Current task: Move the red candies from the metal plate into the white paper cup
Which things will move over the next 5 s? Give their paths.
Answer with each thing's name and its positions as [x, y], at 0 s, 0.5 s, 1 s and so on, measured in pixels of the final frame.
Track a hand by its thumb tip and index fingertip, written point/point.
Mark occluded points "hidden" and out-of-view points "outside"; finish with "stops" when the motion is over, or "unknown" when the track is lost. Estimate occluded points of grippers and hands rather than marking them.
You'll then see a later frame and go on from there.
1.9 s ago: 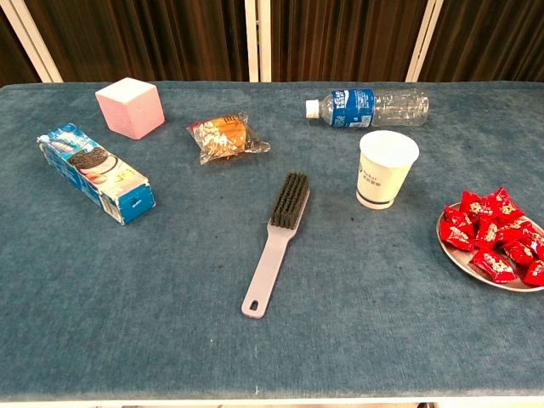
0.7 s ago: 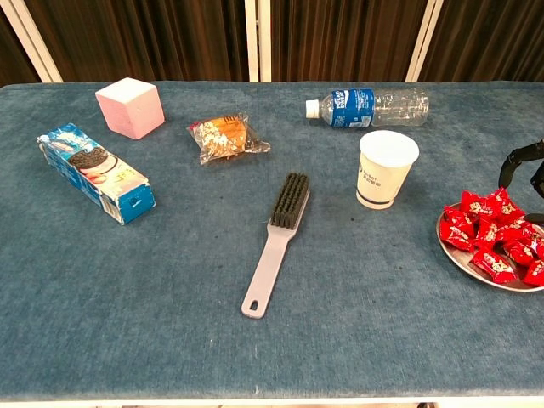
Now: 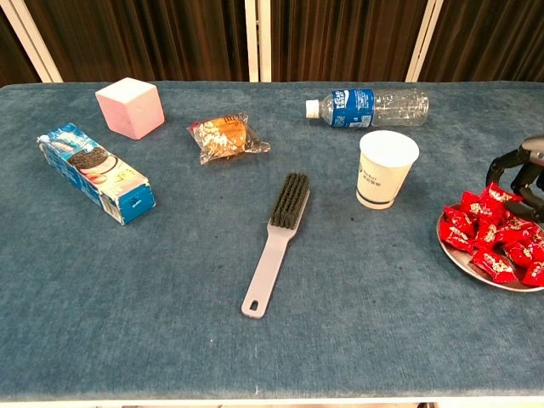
red wrapped candy: [501, 196] [451, 101] [379, 145] hidden hidden hidden hidden hidden hidden hidden hidden
red wrapped candy: [479, 207] [481, 207] [481, 207] [481, 207] [480, 208] [477, 209] [465, 178] [415, 130] hidden hidden hidden
five-fingered robot hand: [506, 205]/[491, 184] [461, 109]/[448, 83] [393, 144]/[374, 127] [467, 171]/[436, 115] [507, 229]/[478, 188] [493, 222]/[475, 196] [475, 186]/[462, 168] [426, 138]/[412, 120] [398, 150]/[376, 122] [463, 189]/[432, 151] [483, 239]/[453, 206]

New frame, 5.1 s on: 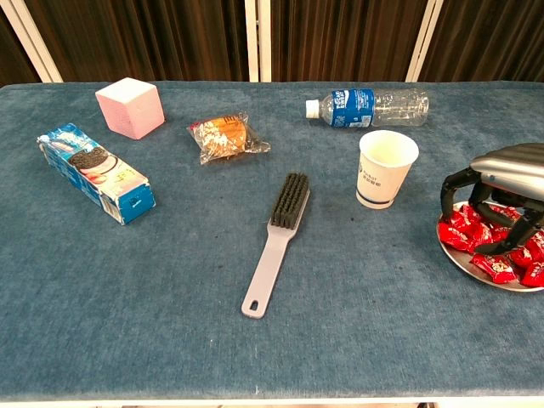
red wrapped candy: [455, 236] [454, 236] [454, 207] [415, 127] [383, 152] [377, 162] stops
red wrapped candy: [459, 221] [460, 222] [465, 208] [447, 201] [443, 200] [443, 200] [443, 200] [438, 195] [429, 189] [452, 139] [413, 127]
five-fingered robot hand: [476, 249]/[447, 218] [465, 252]/[445, 223] [459, 222]/[450, 197] [419, 140]/[410, 116] [407, 147]/[376, 92] [491, 188]/[467, 150] [456, 205]/[435, 178] [445, 201]/[431, 186] [445, 190]/[440, 182] [470, 144]/[467, 134] [430, 126]/[424, 115]

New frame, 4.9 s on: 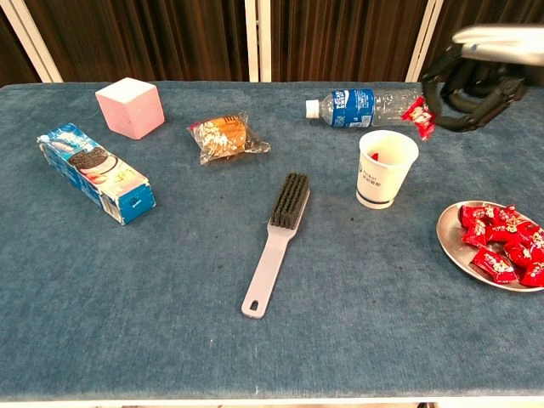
red wrapped candy: [419, 117] [391, 168] [391, 168] [391, 168] [391, 168] [391, 168] [391, 168] hidden hidden hidden hidden
red wrapped candy: [475, 234] [475, 234] [475, 234] [474, 234] [471, 225] [452, 181] [388, 145] [388, 158] stops
red wrapped candy: [479, 215] [479, 215] [479, 215] [479, 215] [479, 215] [479, 215] [479, 215] [479, 215] [479, 215] [479, 217] [473, 195]
five-fingered robot hand: [436, 121]/[434, 112] [405, 148]/[385, 128] [490, 188]/[462, 153] [490, 239]/[464, 207] [480, 235]/[464, 213] [455, 190]/[454, 170] [401, 141]/[394, 123] [436, 141]/[415, 119] [476, 191]/[456, 170] [495, 224]/[479, 204] [480, 204]/[471, 185]

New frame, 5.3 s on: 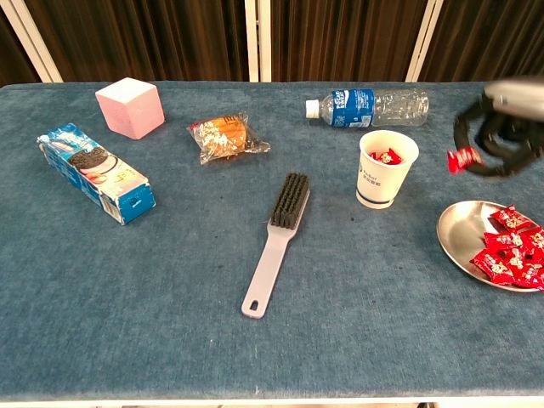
red wrapped candy: [464, 159] [394, 133] [383, 159] stops
red wrapped candy: [511, 218] [511, 218] [511, 218] [511, 218] [511, 219] [511, 220] [490, 170] [438, 140] [387, 147] [387, 156] [387, 156]
five-fingered robot hand: [468, 167]/[463, 149] [397, 139]/[392, 122] [444, 170]/[418, 141] [517, 209]/[490, 178] [523, 229]/[497, 201] [518, 232]/[497, 209] [493, 183]/[479, 159] [443, 148]/[429, 126] [405, 146]/[388, 129] [460, 178]/[436, 152] [513, 258]/[485, 227]

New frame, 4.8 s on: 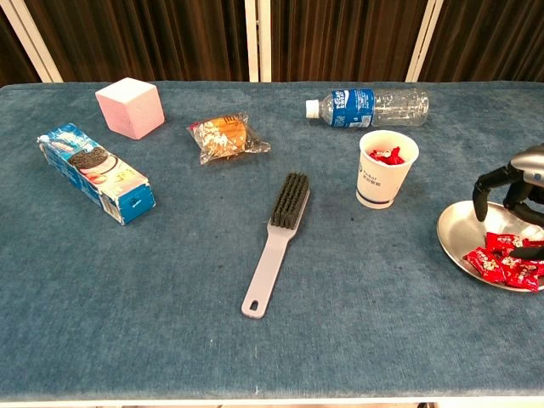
red wrapped candy: [511, 259] [507, 258] [502, 252] [498, 242] [467, 163] [398, 136] [375, 144] stops
red wrapped candy: [485, 264] [485, 264] [482, 263] [478, 261] [476, 261] [476, 261] [476, 261] [476, 261] [477, 261] [476, 263] [485, 240]
five-fingered robot hand: [512, 252]/[481, 219] [514, 266]/[490, 238] [503, 268]/[480, 239] [499, 254]/[486, 230] [462, 175]/[457, 152] [396, 144]/[388, 126] [410, 144]/[389, 120] [501, 251]/[473, 214] [494, 273]/[464, 238] [488, 274]/[467, 247] [498, 244]/[496, 229]

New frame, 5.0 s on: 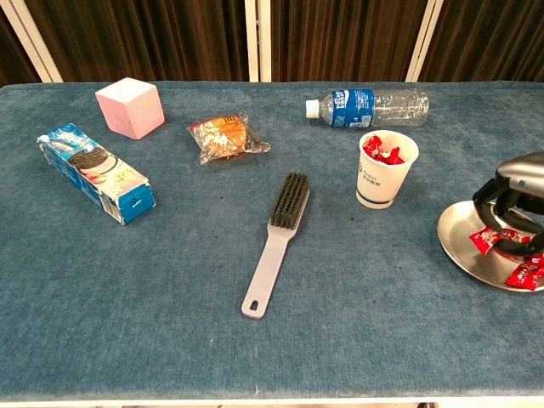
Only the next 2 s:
red wrapped candy: [485, 240] [464, 172] [409, 142] [386, 149] [382, 152]
five-fingered robot hand: [498, 244]/[496, 229] [475, 178]/[476, 165] [418, 146]/[421, 134] [412, 136]/[403, 117] outside

